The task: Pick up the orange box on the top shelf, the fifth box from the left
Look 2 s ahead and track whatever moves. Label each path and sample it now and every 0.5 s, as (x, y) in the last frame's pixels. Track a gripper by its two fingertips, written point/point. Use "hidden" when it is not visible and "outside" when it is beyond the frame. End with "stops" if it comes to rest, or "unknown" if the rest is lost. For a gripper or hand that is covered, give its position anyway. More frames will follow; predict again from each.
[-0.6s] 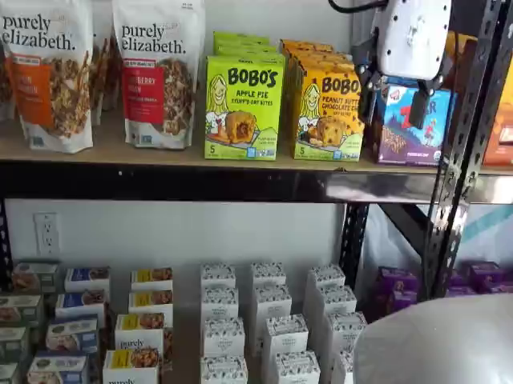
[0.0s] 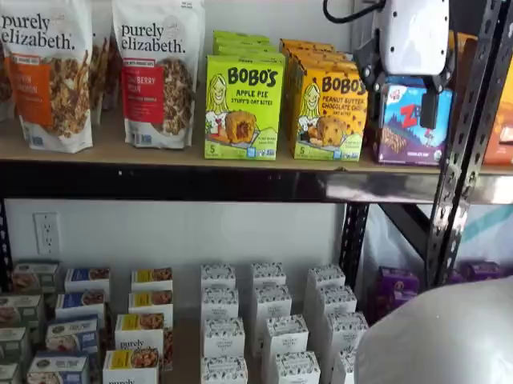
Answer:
robot gripper: (371, 123)/(426, 128) (347, 111)/(398, 115) (337, 109)/(387, 113) (319, 96)/(367, 100) (309, 89)/(354, 93)

